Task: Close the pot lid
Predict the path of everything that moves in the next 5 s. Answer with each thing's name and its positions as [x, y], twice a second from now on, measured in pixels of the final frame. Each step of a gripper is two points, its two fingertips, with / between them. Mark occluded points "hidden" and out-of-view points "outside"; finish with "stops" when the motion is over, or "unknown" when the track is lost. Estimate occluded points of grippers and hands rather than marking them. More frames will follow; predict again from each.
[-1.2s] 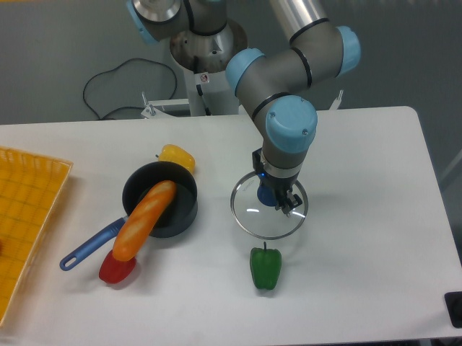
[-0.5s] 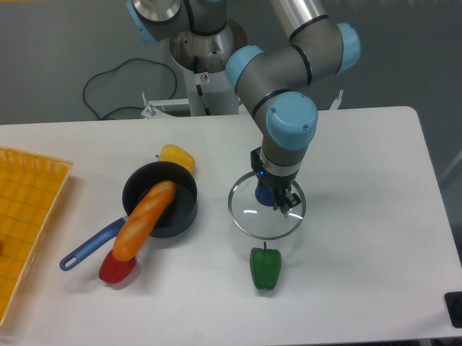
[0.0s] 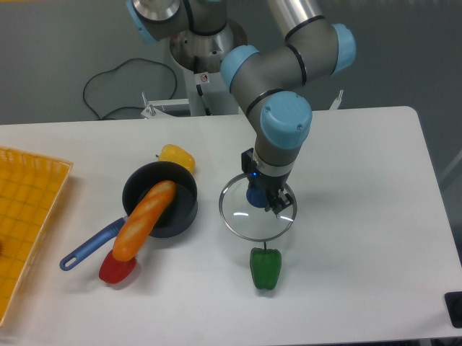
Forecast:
glass pot lid with blue knob: [258, 207] [235, 195] [211, 191] [188, 192] [166, 194] [162, 189] [162, 189] [162, 190] [162, 189] [160, 189] [157, 188]
gripper: [267, 207]/[254, 191] [245, 190]/[233, 174] [226, 185]/[213, 170] [190, 193]/[176, 179] [179, 189]/[165, 175] [173, 184]/[159, 170] [173, 184]/[159, 171] [175, 186]/[162, 173] [170, 185]/[157, 172] [170, 185]/[157, 172] [165, 184]/[152, 171]

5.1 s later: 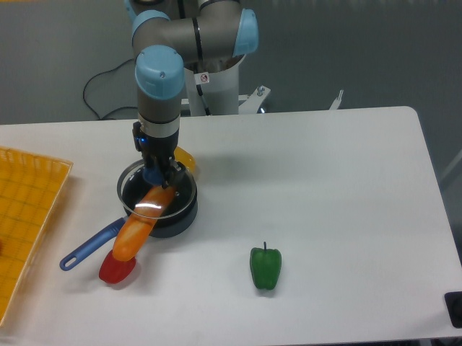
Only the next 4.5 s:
glass pot lid with blue knob: [157, 188] [156, 189] [156, 191] [156, 192] [156, 192] [155, 192] [155, 192] [155, 194] stops
gripper: [164, 184]/[152, 171] [164, 184]/[152, 171] [164, 187]/[151, 174] [164, 188]/[151, 174] [164, 188]/[151, 175] [163, 188]/[151, 175] [165, 190]/[150, 174] [167, 191]/[148, 171] [169, 194]/[146, 169] [173, 196]/[147, 169]

